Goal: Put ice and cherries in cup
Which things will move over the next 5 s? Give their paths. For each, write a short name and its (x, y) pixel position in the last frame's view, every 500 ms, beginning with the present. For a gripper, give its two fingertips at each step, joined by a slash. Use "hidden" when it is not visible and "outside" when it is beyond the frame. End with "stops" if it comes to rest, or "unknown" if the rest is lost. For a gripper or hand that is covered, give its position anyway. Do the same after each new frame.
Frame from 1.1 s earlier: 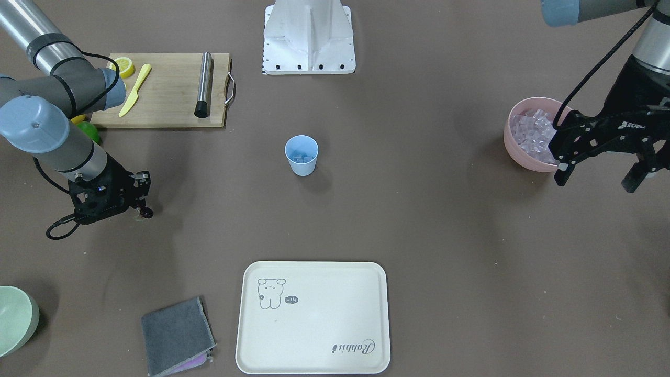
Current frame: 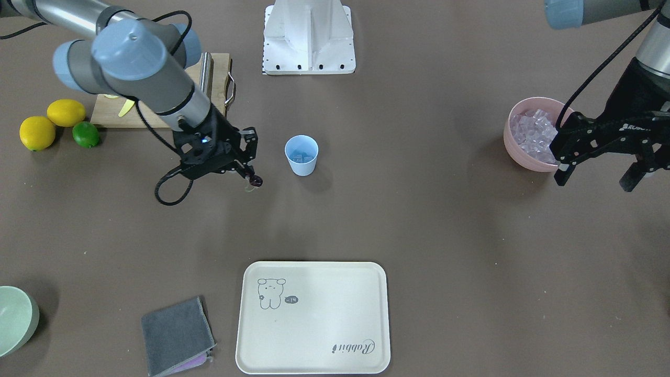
dark cherry: (255, 181) (289, 163) (311, 150) (308, 147) (307, 152) stops
robot's left gripper: (623, 188)/(561, 182) (635, 188)/(572, 184) (646, 187)/(585, 183) (649, 185)/(588, 182) (650, 184)/(589, 181) outside/(627, 170) outside outside outside outside outside
robot's right gripper: (250, 174)/(244, 176) (296, 154)/(291, 157) (308, 143)/(304, 145) (303, 141)/(298, 143) (308, 134)/(283, 147) (281, 135)/(242, 152) (184, 165)/(139, 182) (75, 181)/(24, 200) outside outside outside

